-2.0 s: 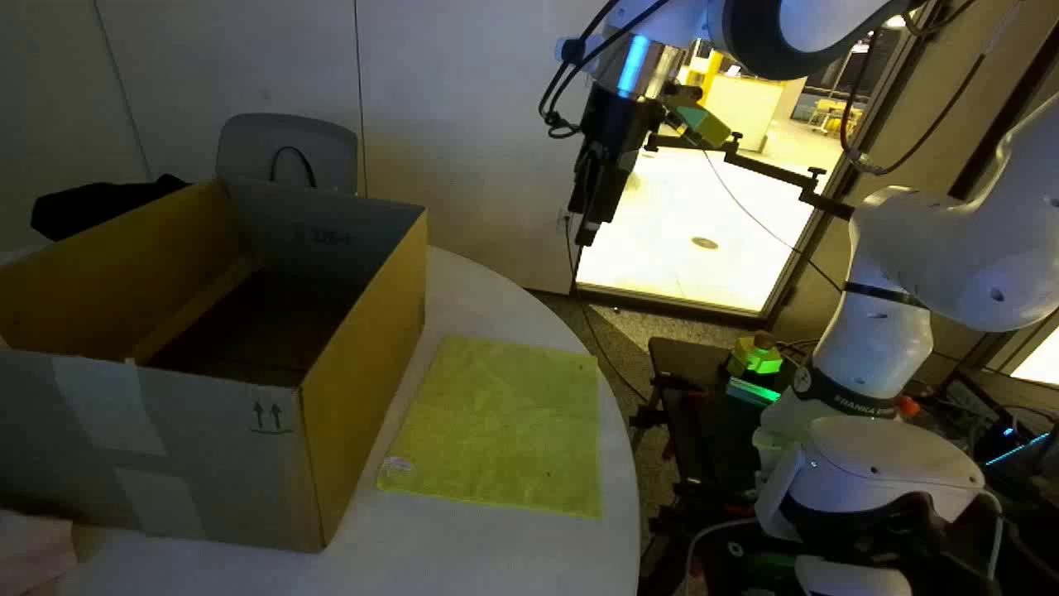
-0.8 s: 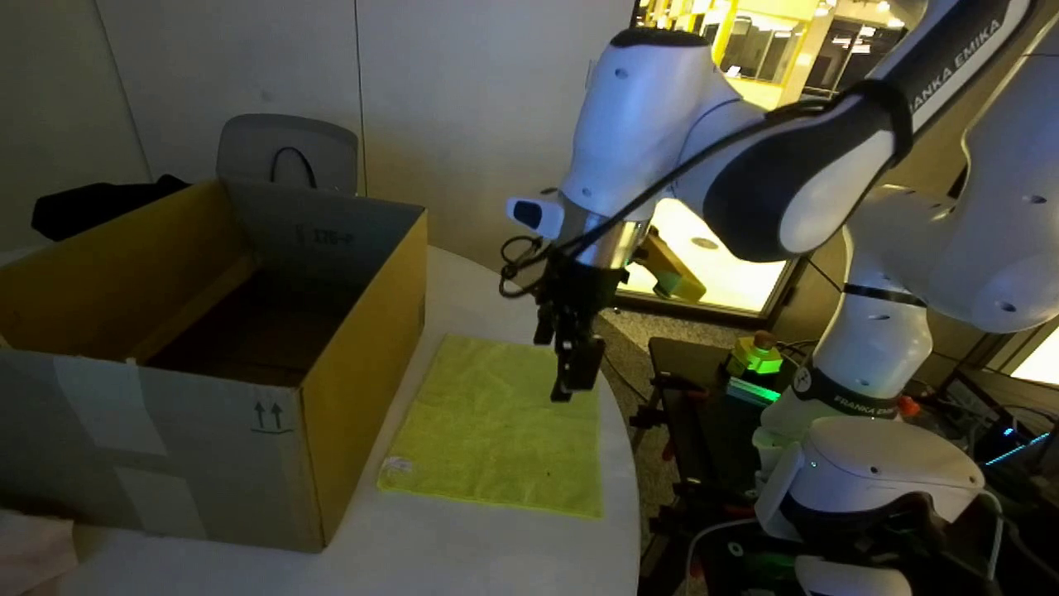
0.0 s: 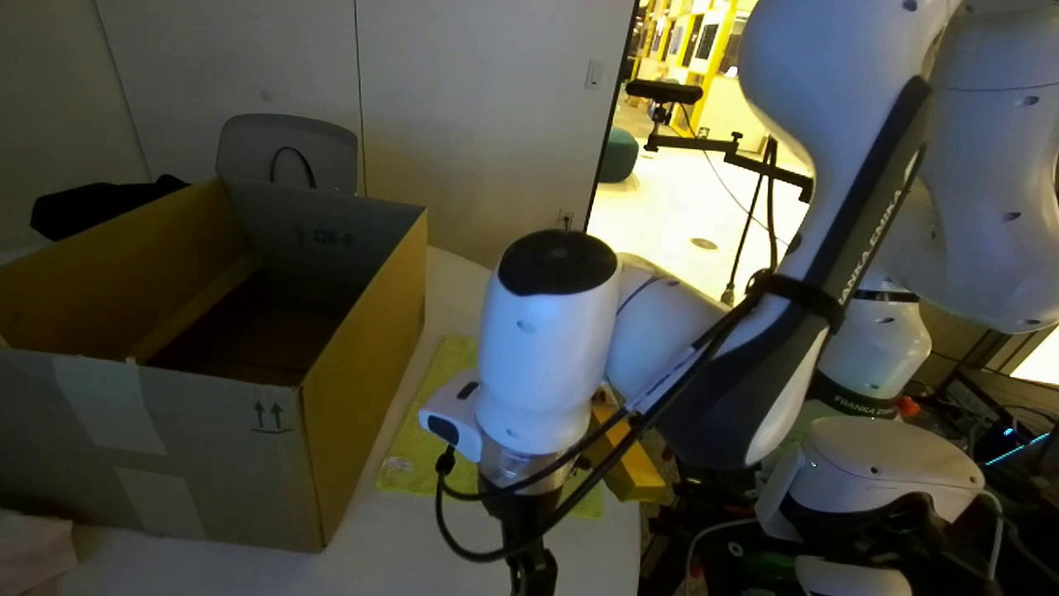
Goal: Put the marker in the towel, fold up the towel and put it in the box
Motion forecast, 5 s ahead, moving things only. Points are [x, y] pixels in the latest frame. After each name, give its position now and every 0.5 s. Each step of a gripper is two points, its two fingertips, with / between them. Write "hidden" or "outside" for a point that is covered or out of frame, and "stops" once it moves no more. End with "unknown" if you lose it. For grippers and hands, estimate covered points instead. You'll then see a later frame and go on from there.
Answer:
black and white marker: hidden hidden hidden hidden hidden hidden [462, 541] [474, 452] [485, 404] [499, 404] [502, 405]
gripper: [496, 513]/[519, 594] [465, 576]/outside outside outside outside outside [457, 537]/[459, 553] [471, 447]/[472, 459] [484, 400]/[483, 410] [500, 398]/[497, 408] [506, 394]/[501, 413]

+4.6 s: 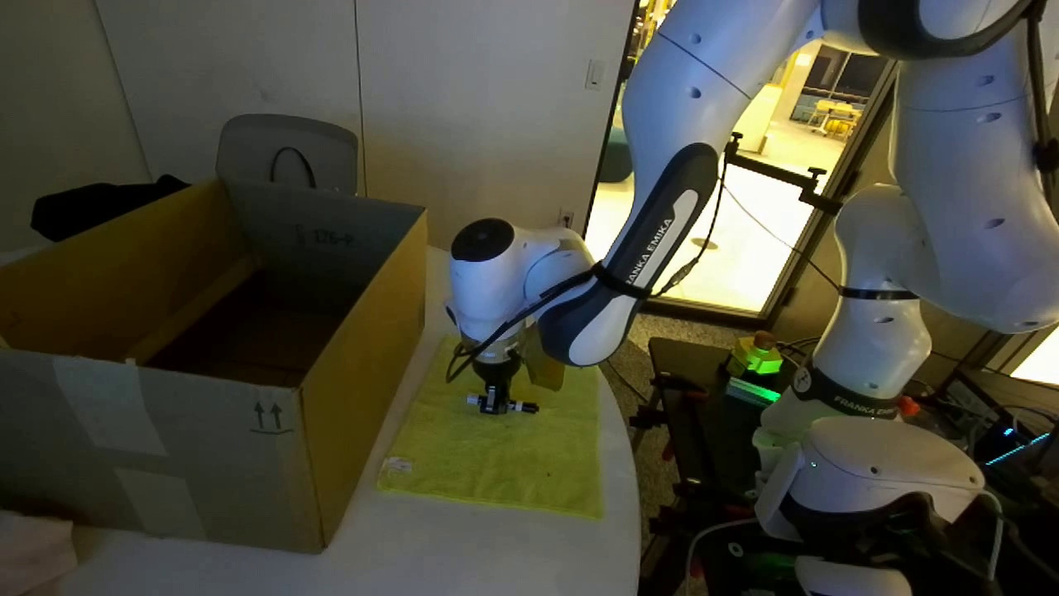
yellow towel: [501, 425] [501, 426] [501, 427] [501, 427] [501, 427] [501, 427] [501, 430] [499, 430] [496, 417] [502, 404] [515, 391]
gripper: [502, 399]/[500, 409] [507, 390]/[501, 414] [518, 383]/[508, 428] [544, 422]/[546, 472] [563, 464]/[580, 518] [567, 473]/[588, 526] [568, 486]/[580, 517] [568, 492]/[569, 495] [547, 447]/[547, 450] [546, 403]/[546, 404] [564, 374]/[563, 376]

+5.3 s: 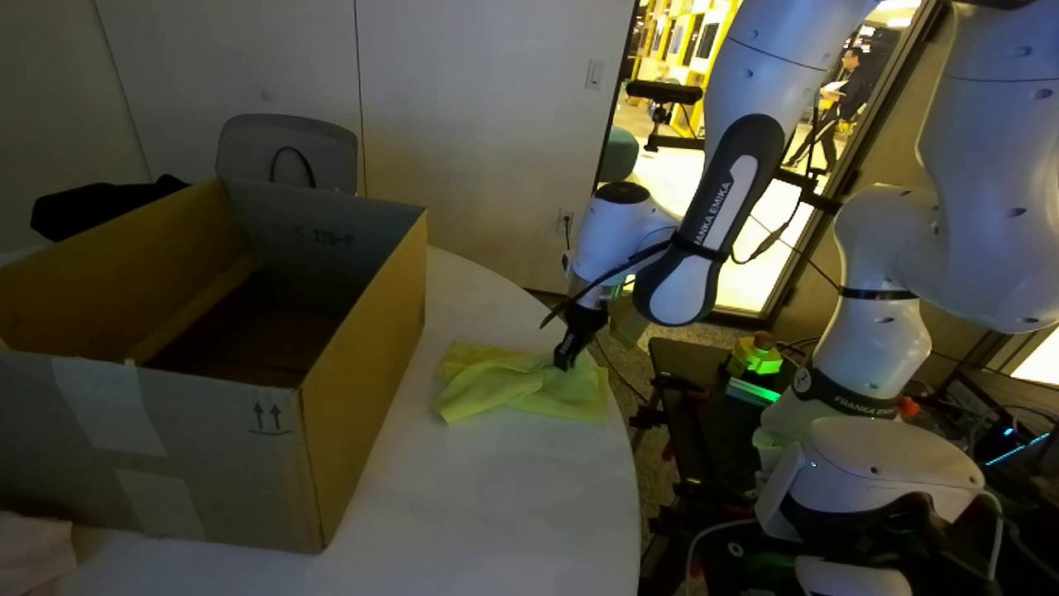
yellow towel: [521, 384] [521, 384] [521, 384] [521, 384] [521, 384] [521, 384] [521, 384] [521, 384] [510, 379] [500, 376] [496, 374]
gripper: [568, 366]/[567, 368] [572, 369]/[568, 373] [577, 365]/[560, 387] [571, 369]/[551, 402] [561, 373]/[548, 413] [570, 379]/[560, 421] [572, 375]/[565, 414] [549, 383]/[544, 420] [522, 380]/[515, 417] [511, 384]/[507, 404] [509, 386]/[509, 387]

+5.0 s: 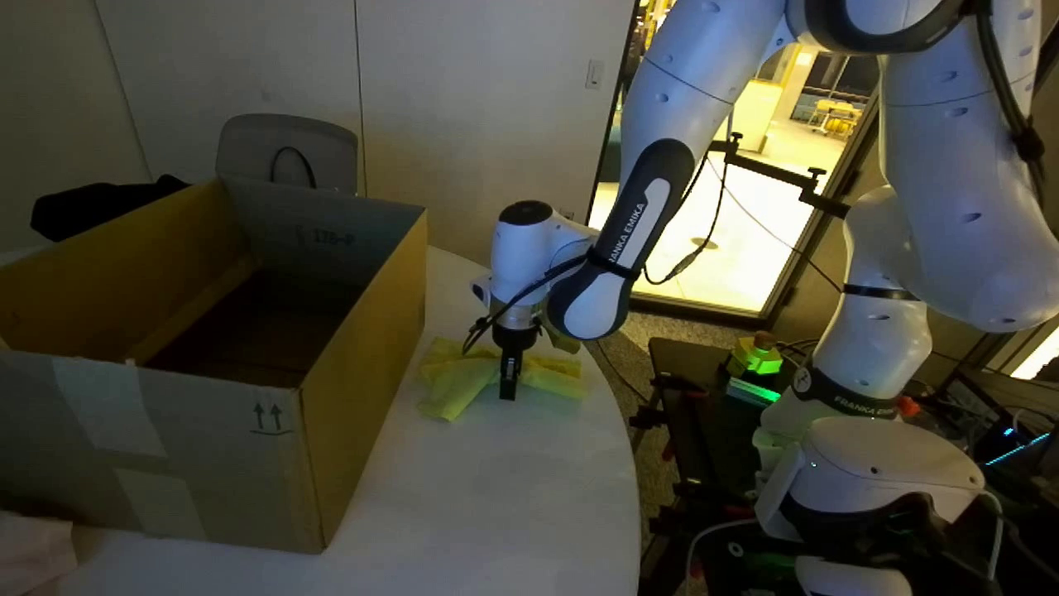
yellow towel: [496, 374] [500, 354] [473, 282] [445, 207] [339, 177] [259, 245] [270, 338] [271, 388] [270, 399] stops
gripper: [509, 386]/[509, 387] [506, 352]/[506, 353] [497, 283]/[497, 285] [451, 200]/[451, 200] [350, 164]/[350, 164] [268, 232]/[268, 232] [262, 263]/[254, 287] [287, 205]/[276, 250] [399, 155]/[397, 189] [520, 165]/[531, 199] [620, 234]/[642, 279]

